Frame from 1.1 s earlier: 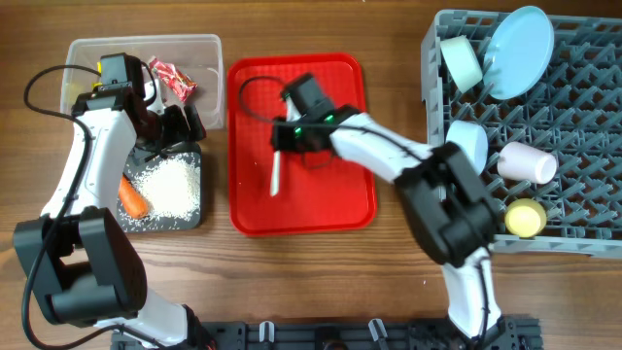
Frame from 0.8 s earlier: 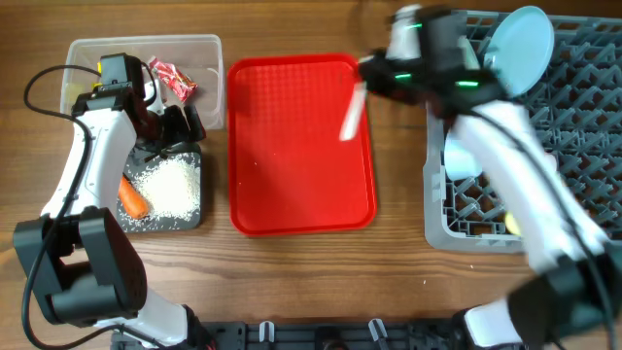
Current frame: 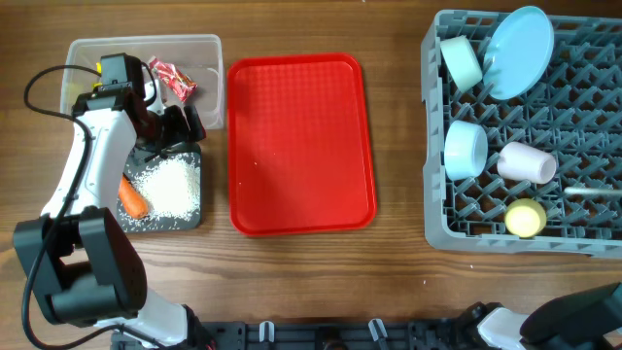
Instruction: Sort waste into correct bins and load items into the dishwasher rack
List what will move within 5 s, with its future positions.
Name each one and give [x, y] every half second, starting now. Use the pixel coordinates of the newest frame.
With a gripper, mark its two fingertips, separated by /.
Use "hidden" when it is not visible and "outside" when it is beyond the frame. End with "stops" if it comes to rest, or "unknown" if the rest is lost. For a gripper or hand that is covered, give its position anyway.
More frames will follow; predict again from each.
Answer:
white plastic utensil: [599, 192] [591, 220] [583, 237] hidden [583, 237] stops
robot's left gripper: [162, 151]/[204, 133] [162, 151]/[204, 133] [162, 151]/[204, 134] [162, 151]/[204, 134] [162, 151]/[204, 134] [162, 151]/[204, 134] [162, 151]/[204, 134] [162, 151]/[204, 134] [149, 135]/[194, 118] [120, 125]/[178, 112] [165, 153]/[216, 158]
robot's right gripper: outside outside [604, 139]/outside [496, 170]/[551, 179] [444, 166]/[503, 147] [436, 183]/[491, 173] [425, 185]/[475, 174] stops

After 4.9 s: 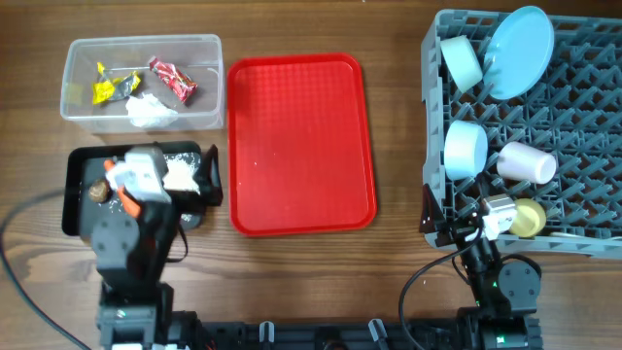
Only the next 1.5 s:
robot's left gripper: [160, 145]/[213, 148] [173, 184]/[222, 188] stops

